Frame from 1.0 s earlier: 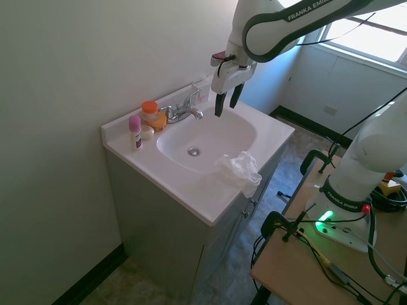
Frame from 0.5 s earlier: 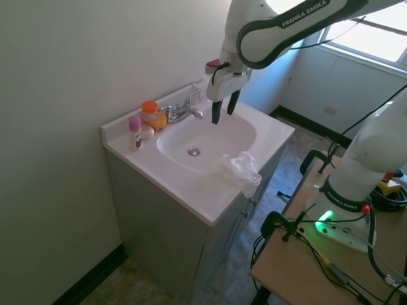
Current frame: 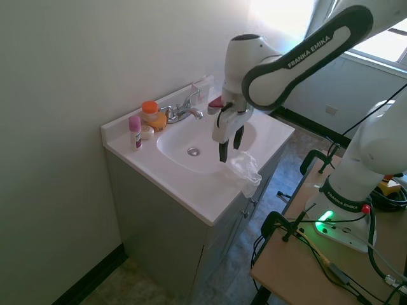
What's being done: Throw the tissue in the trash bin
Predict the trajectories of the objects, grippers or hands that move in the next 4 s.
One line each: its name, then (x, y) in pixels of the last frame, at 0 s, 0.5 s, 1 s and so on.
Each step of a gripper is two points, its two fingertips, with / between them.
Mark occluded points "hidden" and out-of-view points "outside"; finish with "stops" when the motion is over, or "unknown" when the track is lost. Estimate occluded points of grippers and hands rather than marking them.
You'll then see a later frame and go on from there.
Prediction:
crumpled white tissue: (242, 172) (244, 173) (245, 173) (246, 173) (246, 168) (245, 131) (249, 83) (262, 88) (257, 101)
gripper: (237, 146)/(225, 159) (236, 158)/(224, 170) (238, 158)/(226, 171) (237, 162)/(229, 169) (234, 160)/(232, 162) (234, 120)/(234, 120) (245, 67)/(245, 67) (263, 78)/(263, 78) (254, 95)/(254, 95)

